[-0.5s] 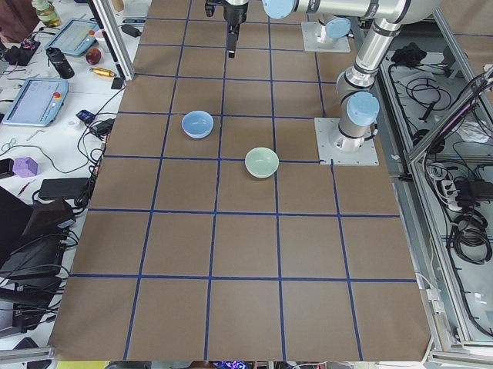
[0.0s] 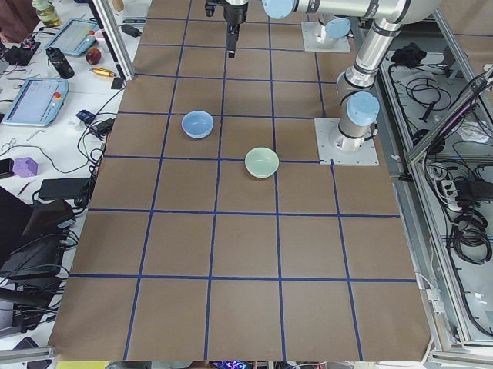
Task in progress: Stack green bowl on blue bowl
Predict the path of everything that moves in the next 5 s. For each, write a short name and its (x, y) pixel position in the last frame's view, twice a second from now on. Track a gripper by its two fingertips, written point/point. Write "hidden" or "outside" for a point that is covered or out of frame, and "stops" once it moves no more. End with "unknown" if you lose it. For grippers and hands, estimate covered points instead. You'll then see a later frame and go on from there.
green bowl: (262, 162) (262, 162) (262, 162) (262, 162) (262, 162) (262, 162) (262, 162) (262, 162) (262, 162) (260, 159) (252, 153)
robot's left gripper: (231, 59)/(234, 44) (233, 70)/(235, 54) (236, 93)/(236, 76) (241, 131)/(240, 112) (252, 167)/(250, 148) (259, 180)/(258, 161) (261, 180)/(260, 164) (263, 182)/(263, 170) (264, 179)/(264, 174) (261, 174)/(261, 173) (254, 169)/(254, 168)

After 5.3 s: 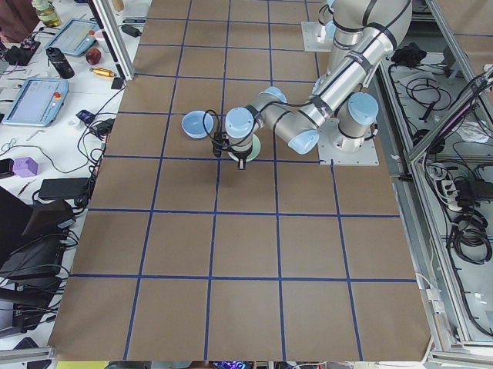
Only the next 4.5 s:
green bowl: (244, 148) (222, 136) (199, 119) (194, 117) (195, 119) (195, 121) stops
robot's left gripper: (239, 159)/(239, 158) (213, 145)/(213, 144) (198, 131)/(198, 130) (196, 130)/(196, 129) (197, 133)/(197, 132) (198, 133)/(198, 132) (198, 135)/(198, 129) (200, 118)/(200, 108) (214, 82)/(213, 69) (230, 58)/(230, 43)

